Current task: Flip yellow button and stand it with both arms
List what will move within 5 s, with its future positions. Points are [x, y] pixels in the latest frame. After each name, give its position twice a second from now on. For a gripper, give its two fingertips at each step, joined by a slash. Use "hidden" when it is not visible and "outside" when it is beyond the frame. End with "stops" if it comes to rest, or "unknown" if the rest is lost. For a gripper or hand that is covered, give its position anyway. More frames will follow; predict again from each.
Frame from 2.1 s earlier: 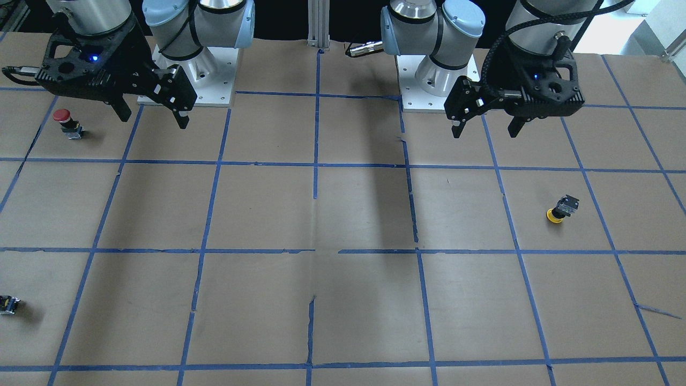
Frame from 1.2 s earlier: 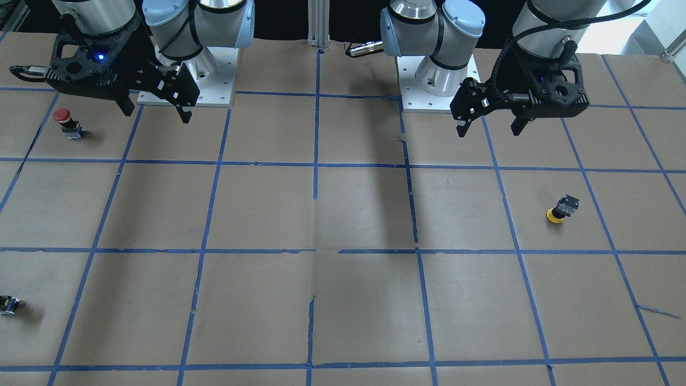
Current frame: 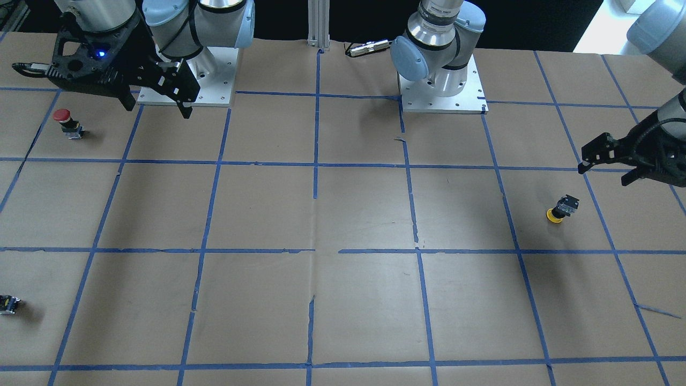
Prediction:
yellow push button: [562, 209] [562, 209] [562, 209] [562, 209] [556, 207] [550, 205] [535, 199] [477, 177] [420, 146] [365, 105] [312, 66]
robot's left gripper: [619, 180]/[578, 169] [606, 205]/[569, 192] [596, 213]/[558, 200] [580, 212]/[545, 198] [570, 210]/[549, 201] [572, 207]/[556, 201] [546, 200]/[531, 192] [492, 175]/[481, 164] [410, 151]/[405, 137] [350, 108]/[349, 88] [317, 75]/[319, 50]
robot's right gripper: [187, 115]/[135, 108] [186, 115]/[134, 108] [186, 115]/[134, 108] [185, 115]/[134, 108] [185, 115]/[134, 108] [185, 116]/[134, 109] [184, 117]/[132, 110] [183, 116]/[131, 108] [170, 109]/[120, 99] [182, 115]/[151, 97] [167, 122]/[167, 97]

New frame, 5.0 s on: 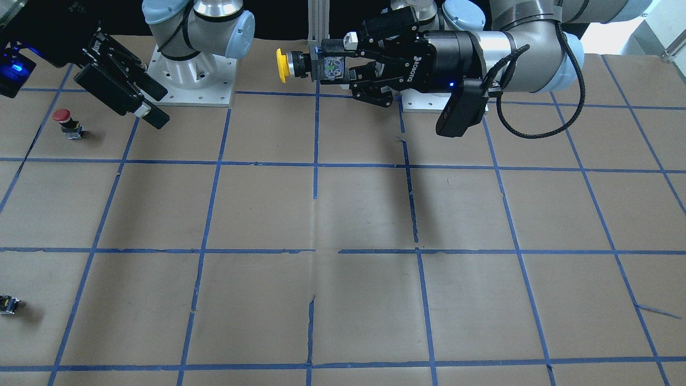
yellow push button: [312, 66] [309, 63] [306, 59] [304, 56] [304, 56] [304, 56] [304, 56] [304, 56] [282, 69] [253, 87] [224, 104]
robot's left gripper: [317, 75]/[320, 51] [312, 69]/[315, 42] [309, 69]/[312, 42] [309, 66]/[312, 39] [309, 66]/[312, 39] [309, 67]/[312, 40] [309, 67]/[312, 40] [309, 67]/[312, 41] [309, 70]/[312, 44] [317, 85]/[323, 31] [348, 122]/[332, 84]
robot's right gripper: [167, 122]/[166, 97] [181, 105]/[193, 78] [226, 82]/[232, 64] [256, 70]/[255, 57] [278, 57]/[272, 47] [284, 51]/[279, 43] [288, 53]/[283, 46] [291, 53]/[287, 49] [289, 54]/[286, 49] [284, 57]/[281, 52] [208, 102]/[209, 97]

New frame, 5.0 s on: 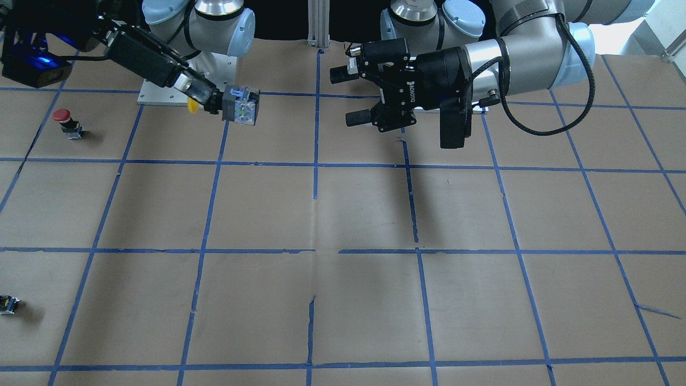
yellow push button: [226, 103] [181, 129] [135, 156] [90, 182] [66, 183] [44, 183] [30, 198] [28, 207] [29, 214] stops
robot's left gripper: [345, 120]/[331, 81] [428, 158]/[395, 144] [495, 174]/[452, 171] [509, 151]/[459, 149] [509, 146]/[457, 144] stops
robot's right gripper: [210, 100]/[212, 95] [161, 158]/[156, 149] [125, 174]/[116, 160] [84, 184]/[76, 169] [67, 190]/[60, 174] [41, 186]/[36, 169] [27, 199]/[23, 182] [22, 207]/[19, 191] [25, 219]/[23, 203] [28, 218]/[25, 201] [29, 213]/[27, 197]

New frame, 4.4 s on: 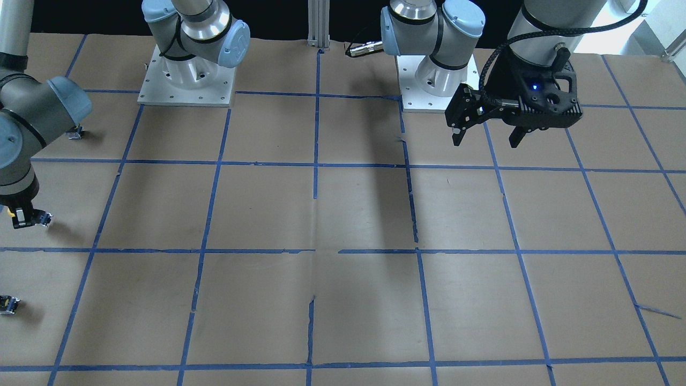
yellow push button: [31, 217] [33, 214] [35, 211] [38, 208] stops
robot's right gripper: [28, 219]/[26, 202] [29, 213]/[26, 197] [32, 212]/[29, 196] [35, 211]/[32, 195] [38, 214]/[32, 188] [32, 216]/[22, 179] [44, 213]/[25, 178] [103, 202]/[67, 174] [179, 153]/[135, 136] [195, 118]/[148, 108] [196, 113]/[149, 104]

